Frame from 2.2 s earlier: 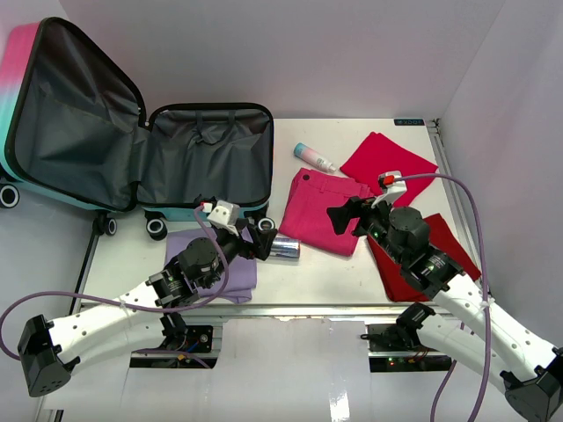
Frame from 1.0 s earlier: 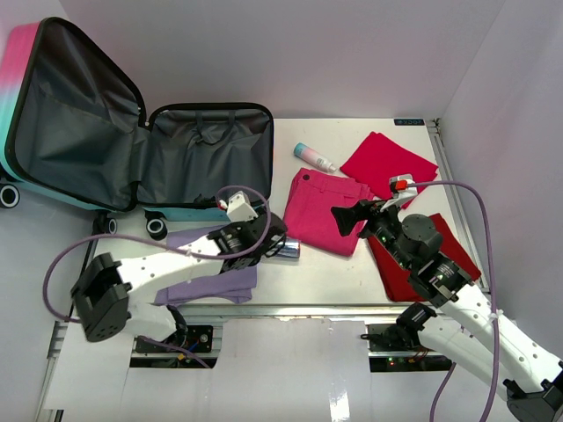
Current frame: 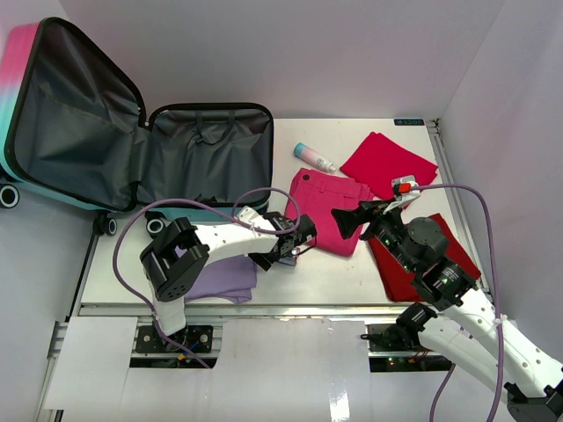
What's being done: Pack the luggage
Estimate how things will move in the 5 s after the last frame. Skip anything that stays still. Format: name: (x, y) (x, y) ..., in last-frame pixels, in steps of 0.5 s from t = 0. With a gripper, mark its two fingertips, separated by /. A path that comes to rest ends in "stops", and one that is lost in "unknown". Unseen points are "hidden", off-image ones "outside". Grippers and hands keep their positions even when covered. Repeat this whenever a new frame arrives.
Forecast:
silver spray can: (277, 254) (274, 266) hidden hidden hidden hidden hidden hidden hidden (167, 172) (167, 172)
robot's left gripper: (264, 260)/(279, 242) (265, 268)/(275, 258) (267, 231)/(285, 224) (197, 128)/(217, 126) (162, 154)/(179, 157) (157, 171)/(171, 177) (152, 161)/(174, 168) (182, 128)/(210, 126) (276, 165)/(294, 170) (286, 184)/(304, 190) (294, 193)/(313, 199)
robot's right gripper: (332, 209)/(357, 202) (332, 210)/(357, 202) (334, 210)/(359, 201) (335, 211)/(360, 203) (337, 212)/(361, 203) (336, 213)/(361, 203) (334, 214)/(358, 204) (332, 211)/(360, 208) (341, 210)/(369, 214) (338, 215)/(364, 220) (339, 217)/(364, 223)

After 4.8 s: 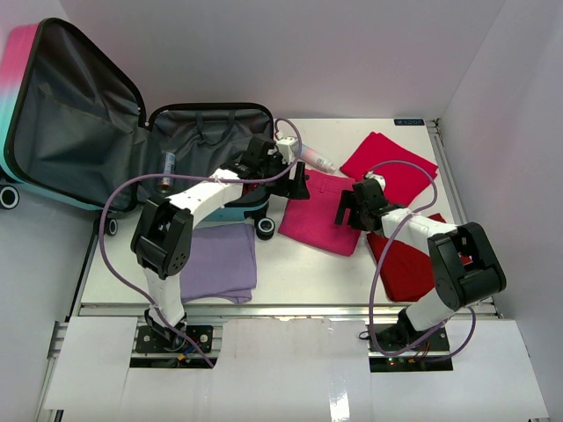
folded pink trousers: (323, 212) (324, 211) (335, 209) (334, 210) (332, 207) (327, 198) (310, 177) (274, 164) (235, 168) (226, 170) (227, 170)
robot's left gripper: (291, 192)/(309, 197) (292, 200)/(310, 206) (290, 203)/(310, 207) (300, 203)/(313, 205) (310, 203)/(310, 203) (307, 199)/(307, 199) (295, 177)/(295, 177) (232, 140)/(233, 140) (201, 159)/(202, 159) (195, 170)/(206, 170) (187, 148)/(196, 148)
robot's right gripper: (339, 219)/(365, 225) (345, 215)/(355, 218) (356, 209)/(361, 210) (356, 210)/(361, 211) (355, 211)/(357, 211) (346, 202)/(349, 202) (333, 181)/(335, 180) (269, 138)/(272, 138) (241, 159)/(243, 159) (242, 163)/(245, 162) (242, 165)/(253, 163)

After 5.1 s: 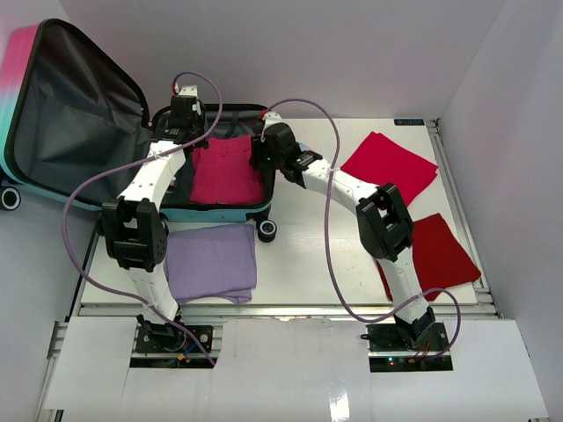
white, pink and teal bottle: (315, 158) hidden (315, 158) (315, 158) (315, 158) (315, 158) (311, 164) (301, 169) (282, 164) (271, 163) (250, 138)
robot's left gripper: (199, 139)/(199, 139) (241, 155)/(241, 155) (248, 169)/(248, 169) (244, 137)/(262, 136) (234, 164)/(252, 162) (235, 158)/(252, 156) (239, 160)/(256, 158) (260, 165)/(274, 162) (270, 162)/(280, 160) (270, 167)/(277, 164) (242, 128)/(253, 126)
robot's right gripper: (250, 162)/(260, 160) (281, 153)/(292, 151) (334, 168)/(350, 169) (330, 166)/(350, 162) (312, 163)/(329, 150) (306, 172)/(322, 160) (309, 175)/(319, 169) (309, 175)/(319, 170) (273, 181)/(283, 174) (267, 185)/(278, 179) (270, 188)/(291, 173)

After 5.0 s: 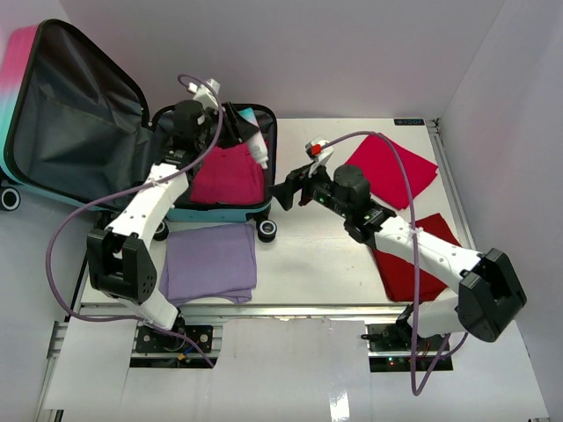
white, pink and teal bottle: (253, 138) (201, 139) hidden hidden (180, 151) stops
folded bright red cloth: (389, 170) (389, 170) (389, 170) (389, 170) (389, 170) (389, 170) (389, 170) (388, 170) (378, 173) (361, 185) (344, 196)
robot's left gripper: (247, 132)/(258, 129) (190, 128)/(203, 129) (173, 139)/(185, 141) (156, 135)/(179, 139) (183, 115)/(209, 113) (258, 188)/(280, 191) (278, 217)/(298, 223) (275, 215)/(295, 222) (273, 212)/(294, 218) (267, 206)/(289, 212) (274, 194)/(297, 198)
robot's right gripper: (269, 187)/(289, 173) (288, 218)/(309, 202) (302, 217)/(325, 201) (306, 218)/(330, 203) (325, 187)/(353, 181) (386, 180)/(412, 189) (383, 165)/(402, 171) (348, 165)/(368, 166) (336, 168)/(350, 168) (314, 200)/(327, 197) (304, 217)/(326, 211)

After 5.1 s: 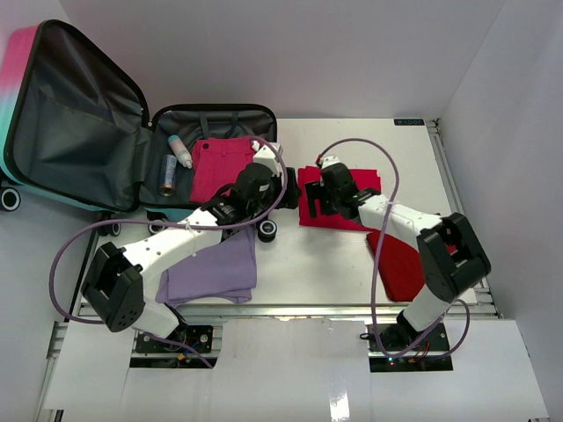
folded bright red cloth: (340, 199) (340, 199) (340, 199) (340, 199) (338, 197) (335, 194) (333, 192) (291, 153) (247, 144) (225, 159) (225, 160)
robot's left gripper: (277, 188)/(301, 192) (296, 184)/(319, 185) (291, 193)/(312, 194) (296, 191)/(314, 191) (311, 192)/(311, 192) (310, 191)/(310, 191) (310, 175)/(310, 175) (277, 133)/(277, 133) (220, 118)/(220, 118) (196, 153)/(196, 153) (192, 150)/(205, 150)
robot's right gripper: (311, 209)/(334, 203) (358, 181)/(382, 183) (358, 198)/(380, 202) (358, 195)/(377, 198) (364, 197)/(365, 197) (361, 189)/(362, 189) (356, 186)/(357, 186) (316, 142)/(317, 141) (264, 136)/(265, 136) (252, 152)/(253, 151) (244, 149)/(254, 148)

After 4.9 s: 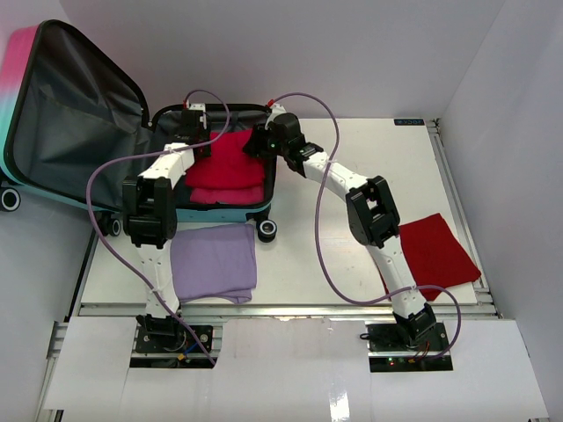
folded dark red cloth: (421, 258) (421, 258) (421, 258) (421, 258) (421, 258) (421, 258) (389, 233) (357, 213) stops
robot's left gripper: (193, 152)/(205, 151) (184, 118)/(197, 114) (261, 150)/(261, 150) (265, 148)/(265, 148) (278, 148)/(291, 149) (306, 222)/(321, 229) (293, 225)/(310, 232) (293, 220)/(312, 227) (312, 214)/(334, 216) (308, 220)/(328, 220) (311, 215)/(331, 215)
robot's right gripper: (244, 149)/(254, 148) (262, 142)/(275, 140) (326, 163)/(332, 163) (354, 172)/(369, 173) (371, 220)/(388, 224) (399, 240)/(402, 241) (368, 217)/(368, 217) (338, 190)/(339, 191) (368, 171)/(387, 176) (378, 188)/(398, 190) (375, 192)/(395, 194)

